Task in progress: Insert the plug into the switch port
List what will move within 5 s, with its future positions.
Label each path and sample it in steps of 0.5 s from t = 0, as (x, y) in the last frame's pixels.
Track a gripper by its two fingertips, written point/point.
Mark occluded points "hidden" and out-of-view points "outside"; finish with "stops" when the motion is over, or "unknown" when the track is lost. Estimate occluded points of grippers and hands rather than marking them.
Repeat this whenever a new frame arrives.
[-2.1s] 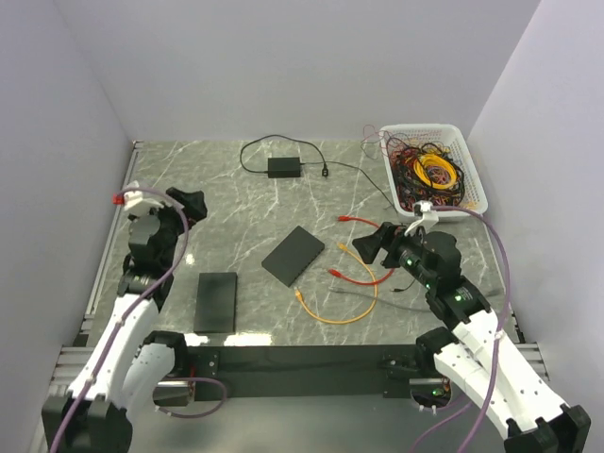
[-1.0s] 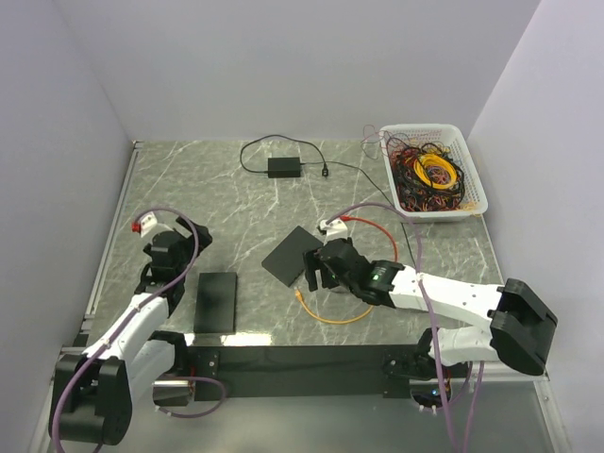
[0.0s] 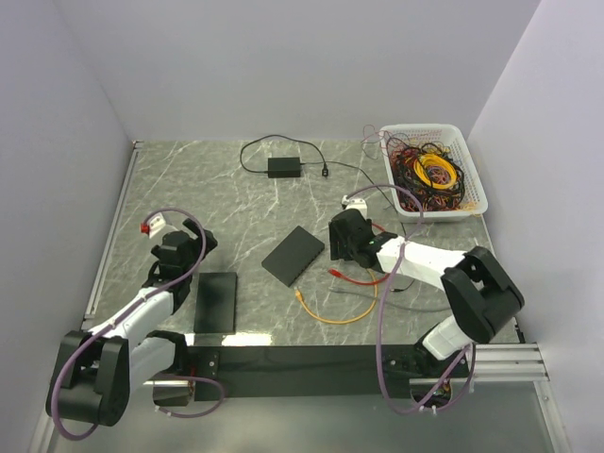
yellow ethernet cable: (344, 293) (344, 293) (344, 293) (331, 293) (322, 291) (317, 294) (313, 299) (312, 307) (310, 318) (308, 315) (308, 313)
red ethernet cable: (368, 252) (368, 252) (368, 252) (368, 252) (368, 252) (365, 257) (360, 263) (359, 267) stops
grey ethernet cable: (415, 303) (415, 303) (415, 303) (415, 302) (414, 302) (411, 306) (408, 309) (408, 313) (408, 318) (406, 316) (405, 313)
robot's left gripper: (188, 249)/(209, 232) (190, 248)/(211, 231) (189, 247)/(211, 231) (190, 247)/(211, 231) (190, 247)/(212, 230) (192, 245)/(216, 228) (198, 230)/(223, 216) (235, 222)/(257, 219) (262, 215)/(282, 218) (276, 216)/(293, 219) (279, 223)/(296, 225)
robot's right gripper: (336, 250)/(357, 248) (336, 246)/(352, 245) (338, 246)/(351, 244) (343, 245)/(350, 244) (347, 244)/(347, 244) (330, 245)/(331, 245) (337, 245)/(339, 244) (334, 271)/(335, 270) (325, 275)/(326, 275) (323, 270)/(325, 270) (323, 269)/(324, 268)

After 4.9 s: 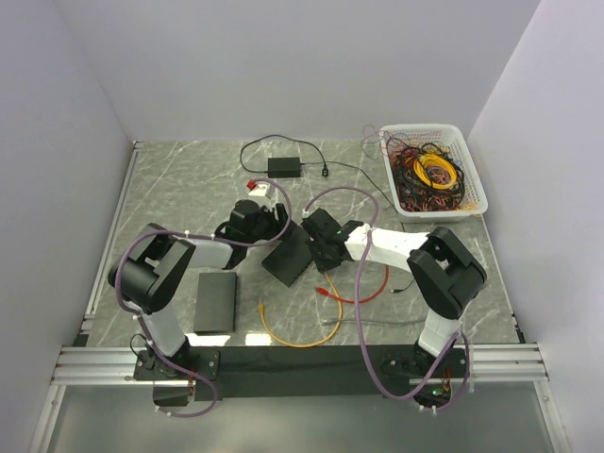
robot's left gripper: (279, 222)/(296, 224) (281, 229)/(297, 231) (282, 229)/(299, 233) (289, 234)/(304, 242) (291, 237)/(304, 246) (291, 238)/(304, 248) (293, 236)/(305, 246) stops

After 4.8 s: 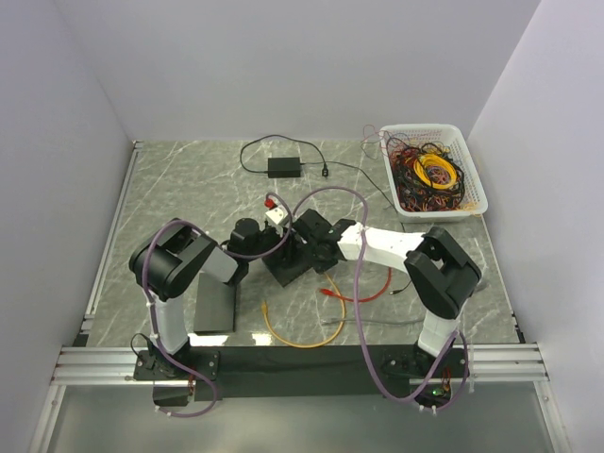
black network switch: (291, 257) (285, 246) stops
yellow ethernet cable: (311, 314) (305, 303) (308, 297) (315, 295) stops
grey ethernet cable: (405, 313) (405, 307) (405, 305) (405, 306) (405, 306) (405, 306) (405, 306) (405, 306) (404, 308) (392, 327) (386, 328)
robot's left gripper: (299, 236)/(308, 246) (289, 225)/(304, 237) (281, 222)/(301, 231) (281, 223)/(305, 230) (257, 202)/(283, 204) (228, 230)/(256, 230) (220, 246)/(248, 243) stops
robot's right gripper: (320, 267)/(322, 266) (313, 254)/(314, 253) (305, 233)/(324, 224) (308, 209)/(333, 201) (314, 276)/(330, 268) (324, 306)/(337, 299) (321, 306)/(337, 297) (319, 305)/(335, 297) (320, 309)/(337, 301) (321, 305)/(324, 303) (306, 300)/(314, 296)

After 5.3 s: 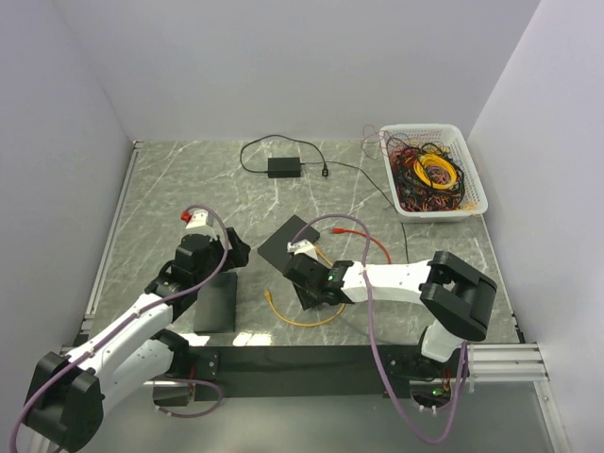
grey ethernet cable: (383, 327) (385, 327) (387, 327) (385, 324) (378, 323) (376, 321) stops
robot's left gripper: (220, 251)/(248, 246) (219, 251)/(247, 246) (236, 235)/(262, 233) (240, 216)/(264, 216) (257, 228)/(276, 227) (264, 233)/(281, 234) (267, 237)/(283, 238) (269, 238)/(286, 240) (269, 237)/(287, 240) (273, 235)/(282, 237) (275, 234)/(282, 236)
robot's right gripper: (305, 300)/(315, 295) (310, 297)/(313, 296) (320, 290)/(322, 289) (316, 285)/(319, 284) (304, 278)/(307, 277) (298, 279)/(300, 278) (297, 274)/(299, 273) stops

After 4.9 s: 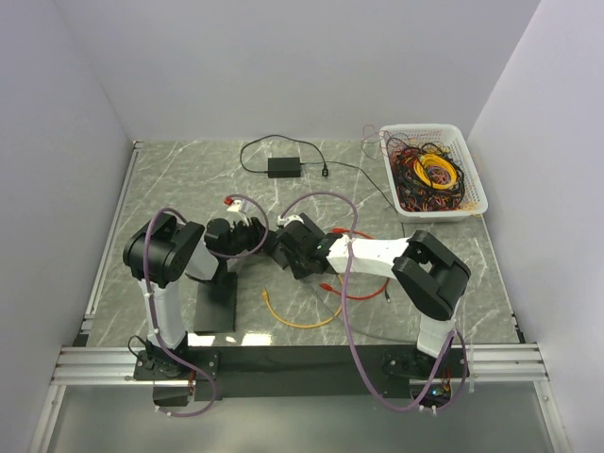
yellow ethernet cable: (313, 296) (314, 296) (317, 294) (320, 292) (324, 291) (325, 291) (324, 291) (318, 289) stops
robot's left gripper: (275, 234)/(282, 236) (279, 232)/(285, 235) (281, 232)/(287, 235) (282, 232)/(289, 236) (286, 233)/(293, 237) (287, 233)/(294, 237) (287, 231)/(295, 235) (276, 226)/(297, 233) (272, 221)/(297, 229) (304, 241)/(318, 251) (305, 234)/(322, 245)
robot's right gripper: (296, 271)/(299, 270) (298, 270)/(301, 269) (301, 268)/(304, 267) (304, 268)/(306, 267) (308, 267)/(310, 266) (308, 266)/(310, 265) (306, 266)/(308, 265) (291, 247)/(307, 243) (306, 213)/(328, 210) (368, 199)/(378, 201) (371, 203)/(379, 206)

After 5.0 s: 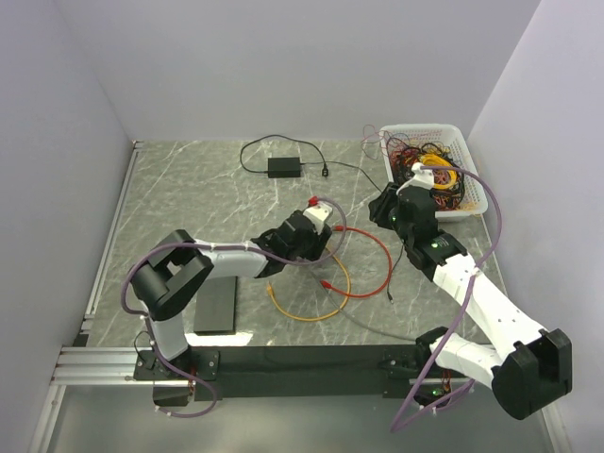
black network switch: (299, 234) (303, 233) (287, 228) (243, 218) (243, 218) (243, 218) (191, 206) (161, 201) (144, 199) stops
yellow ethernet cable: (318, 289) (322, 285) (317, 275) (291, 255) (291, 255) (291, 255) (256, 235) (226, 226) (204, 223) stops
red ethernet cable: (362, 263) (364, 262) (365, 260) (353, 254) (353, 254) (353, 254) (320, 241) (288, 227) (264, 215) stops
grey ethernet cable: (366, 315) (367, 314) (363, 303) (330, 275) (329, 275) (329, 275) (282, 254) (252, 243) (236, 237) stops
thin black power cord: (376, 217) (376, 217) (376, 217) (373, 214) (373, 214) (373, 214) (366, 207) (359, 203) (354, 201) stops
robot's left gripper: (305, 234)/(322, 245) (302, 225)/(318, 235) (281, 218)/(297, 225) (233, 204)/(250, 206) (239, 207)/(250, 209) (266, 218)/(266, 218) (221, 211)/(221, 211) (179, 210)/(188, 206) (188, 194)/(213, 185) (181, 238)/(205, 226) (181, 249)/(204, 234)
robot's right gripper: (371, 203)/(379, 206) (369, 207)/(376, 209) (369, 207)/(375, 209) (367, 209)/(373, 210) (365, 210)/(370, 211) (365, 209)/(370, 210) (365, 209)/(369, 210) (359, 212)/(365, 214) (299, 222)/(315, 218) (236, 216)/(250, 211) (228, 231)/(241, 227)

